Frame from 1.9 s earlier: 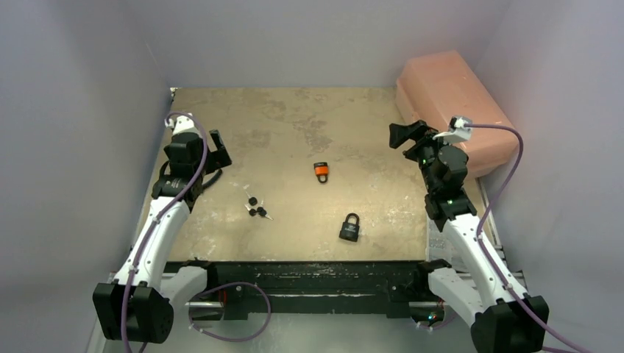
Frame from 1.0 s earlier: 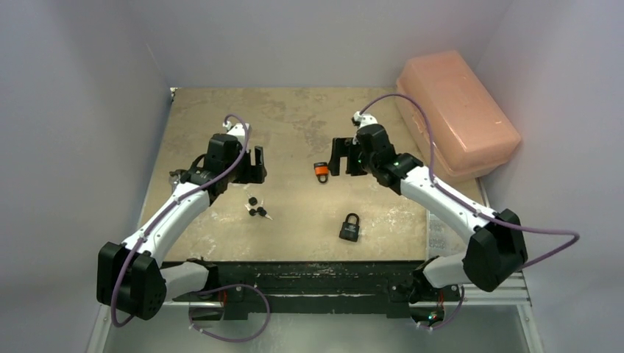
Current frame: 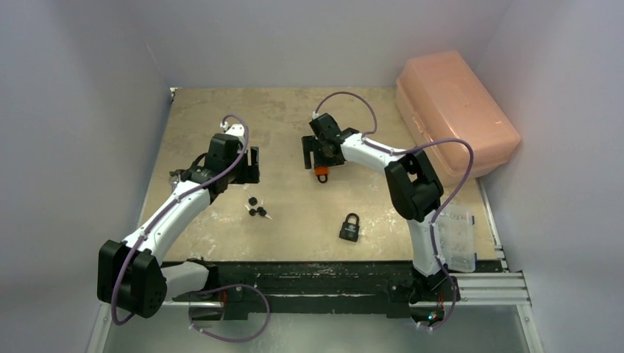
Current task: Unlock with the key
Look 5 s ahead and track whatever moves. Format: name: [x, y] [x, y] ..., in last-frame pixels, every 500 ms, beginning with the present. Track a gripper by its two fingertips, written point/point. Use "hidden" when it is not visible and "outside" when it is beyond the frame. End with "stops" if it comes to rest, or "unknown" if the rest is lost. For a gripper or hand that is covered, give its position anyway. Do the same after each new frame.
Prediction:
bunch of black-headed keys: [258, 212] [258, 212] [258, 212] [258, 212] [258, 212] [258, 212] [259, 212] [259, 216] [265, 221] [271, 223] [270, 224]
robot's left gripper: [237, 172]/[258, 173] [237, 173]/[256, 173] [238, 174]/[256, 175] [230, 170]/[250, 171] [202, 155]/[225, 151] [195, 155]/[218, 150] stops
robot's right gripper: [308, 167]/[329, 164] [295, 174]/[314, 167] [291, 176]/[308, 166] [292, 182]/[312, 172] [257, 191]/[274, 177] [244, 201]/[260, 190] [250, 205]/[265, 195] [256, 216]/[271, 206] [264, 214]/[265, 213] [283, 219]/[283, 219] [282, 226]/[293, 215]

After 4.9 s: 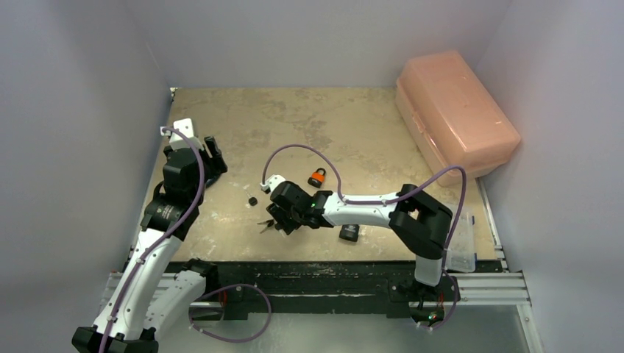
bunch of black-headed keys: [270, 224] [271, 226] [270, 224] [275, 225] [281, 226] [284, 222] [285, 215] [286, 215] [288, 216] [299, 200] [303, 191]
robot's left gripper: [196, 155]/[219, 150] [196, 155]/[218, 150] [196, 155]/[218, 150] [197, 155]/[219, 150] [213, 153]/[234, 150] [239, 178]/[256, 171] [258, 199]/[269, 191] [271, 201]/[278, 194] [283, 200]/[283, 200] [297, 186]/[297, 185] [305, 171]/[306, 172]
robot's right gripper: [283, 225]/[293, 215] [266, 224]/[276, 212] [264, 221]/[267, 218] [269, 217]/[269, 217] [278, 216]/[278, 216] [284, 216]/[284, 216] [282, 206]/[282, 206] [282, 205]/[282, 205] [284, 205]/[284, 205] [293, 195]/[306, 181] [302, 208]/[305, 199]

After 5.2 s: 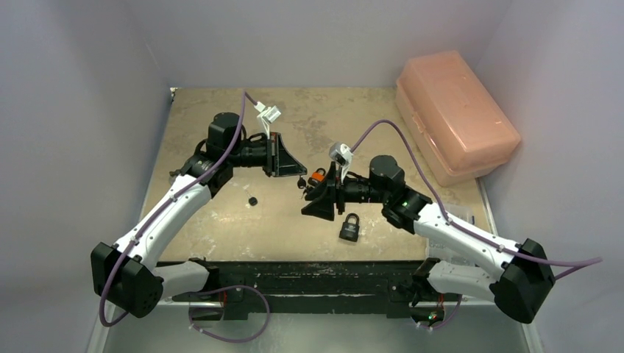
robot's left gripper: [306, 170]/[307, 170] [306, 173]/[307, 173] [307, 171]/[307, 171] [307, 170]/[308, 171] [301, 167]/[310, 173] [293, 168]/[298, 175] [297, 162]/[299, 167] [302, 166]/[303, 169] [302, 165]/[303, 167] [304, 167]/[304, 167] [303, 170]/[304, 171]
robot's right gripper: [302, 210]/[305, 197] [305, 202]/[312, 184] [300, 196]/[304, 185] [299, 191]/[299, 190] [301, 189]/[301, 188] [303, 176]/[303, 175] [300, 175]/[300, 174] [299, 174]/[299, 173] [298, 173]/[298, 172] [292, 181]/[293, 181] [300, 187]/[308, 173]

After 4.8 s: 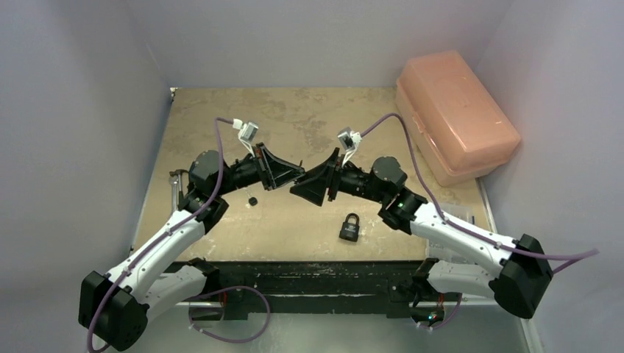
bunch of black-headed keys: [298, 177] [298, 187] [295, 192] [295, 192] [299, 191] [303, 186] [302, 184] [303, 181] [300, 178] [283, 184] [279, 191]
robot's left gripper: [304, 170]/[304, 171] [304, 178]/[305, 180] [304, 183]/[305, 185] [306, 182]/[306, 184] [308, 172]/[310, 184] [303, 173]/[305, 184] [301, 168]/[303, 177] [302, 173]/[302, 175] [301, 170]/[301, 171] [282, 180]/[283, 181] [276, 186]/[277, 186]
robot's right gripper: [292, 188]/[299, 177] [308, 176]/[314, 166] [304, 174]/[308, 168] [303, 170]/[303, 170] [307, 172]/[307, 172] [312, 164]/[312, 164] [311, 162]/[311, 162] [310, 161]/[310, 161] [307, 165]/[318, 157] [314, 154]/[339, 152] [309, 156]/[336, 160]

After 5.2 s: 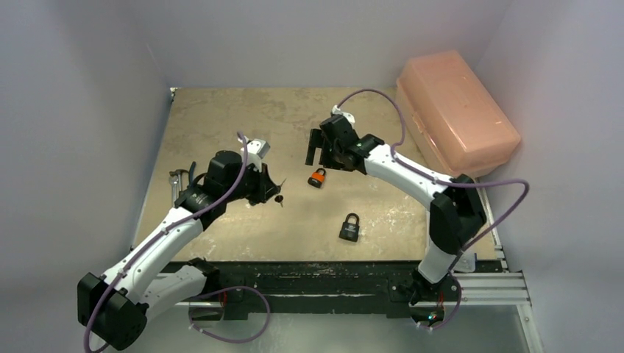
orange padlock: [317, 177] [317, 177] [317, 177] [317, 177] [316, 177] [317, 175] [324, 165] [344, 171] [339, 169] [318, 157] [311, 155]
bunch of black-headed keys: [279, 193] [280, 198] [279, 198] [279, 198] [280, 198] [279, 197] [280, 198] [289, 195] [295, 187] [295, 180] [295, 179]
robot's left gripper: [278, 189]/[279, 189] [280, 193]/[281, 193] [279, 193]/[280, 194] [279, 193]/[280, 194] [279, 194]/[280, 194] [278, 192]/[279, 193] [279, 194]/[280, 195] [287, 191]/[288, 192] [303, 171]/[304, 171] [296, 174]/[297, 174] [294, 174]/[295, 174]
robot's right gripper: [308, 161]/[335, 165] [304, 175]/[330, 180] [304, 174]/[329, 180] [308, 174]/[330, 179] [310, 175]/[327, 179] [311, 175]/[323, 178] [316, 159]/[327, 163] [346, 159]/[353, 170] [345, 156]/[350, 167] [317, 147]/[324, 157] [308, 146]/[315, 156]

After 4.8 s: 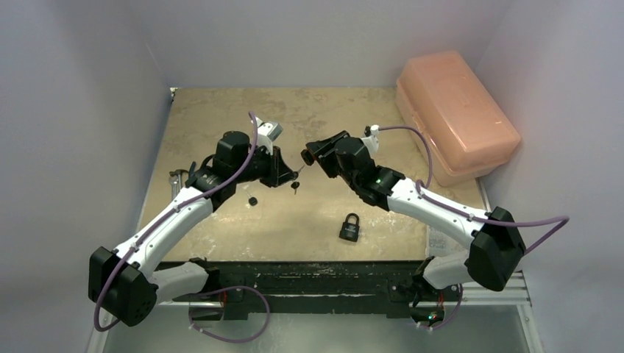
orange padlock: [311, 154] [310, 155] [310, 156] [308, 157] [307, 158] [306, 158] [304, 159] [303, 160] [302, 160] stops
robot's right gripper: [309, 145]/[316, 155] [308, 145]/[315, 155] [309, 148]/[316, 158] [307, 148]/[314, 158] [305, 149]/[312, 159] [304, 149]/[311, 158] [303, 150]/[310, 159] [301, 151]/[308, 159] [299, 150]/[306, 159] [296, 151]/[304, 159] [293, 155]/[300, 162]

